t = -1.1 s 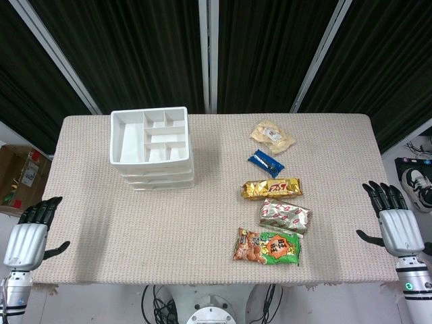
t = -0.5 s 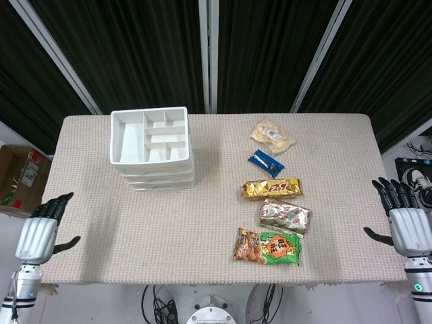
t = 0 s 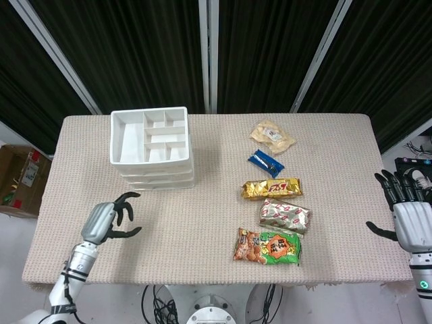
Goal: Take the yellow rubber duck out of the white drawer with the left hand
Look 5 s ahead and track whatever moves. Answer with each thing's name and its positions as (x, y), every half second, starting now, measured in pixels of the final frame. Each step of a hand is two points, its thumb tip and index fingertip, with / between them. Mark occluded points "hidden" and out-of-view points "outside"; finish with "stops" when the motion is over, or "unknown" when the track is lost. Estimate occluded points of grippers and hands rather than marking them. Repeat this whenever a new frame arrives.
clear plastic drawer: (155, 165) (155, 165) (155, 165) (155, 164) (157, 165) (158, 170) (159, 176) stops
left robot hand: (141, 227)/(140, 195) (167, 209)/(163, 181) (169, 197)/(162, 171) (171, 190)/(166, 169) (169, 187)/(170, 170) (169, 192)/(171, 175) (169, 200)/(170, 184) (164, 211)/(163, 188) (146, 221)/(148, 211) (138, 197)/(141, 173) (140, 201)/(145, 184)
right robot hand: (367, 222)/(375, 173) (363, 224)/(370, 176) (365, 224)/(372, 176) (365, 225)/(374, 176) (366, 225)/(374, 177) (365, 225)/(373, 177) (364, 225)/(372, 177) (364, 223)/(372, 176) (367, 223)/(375, 175) (373, 224)/(384, 176) (371, 225)/(382, 177)

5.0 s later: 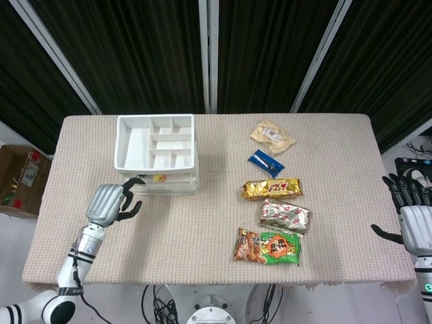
clear plastic drawer: (159, 179) (159, 191) (159, 195) stops
yellow rubber duck: (159, 177) (158, 196) (160, 200) (161, 200) (161, 200) (162, 200) (162, 199) (165, 203) (173, 213) (192, 231) (196, 230)
small black object: (142, 173) (144, 188) (145, 194) (146, 194) hidden hidden hidden hidden (144, 195) stops
left robot hand: (140, 201)/(145, 184) (140, 219)/(145, 207) (140, 229)/(148, 211) (141, 220)/(149, 202) (162, 205)/(169, 187) (162, 207)/(169, 190) (161, 206)/(166, 193) (163, 209)/(168, 197) (170, 219)/(178, 209) (190, 236)/(204, 230) (192, 236)/(215, 231)

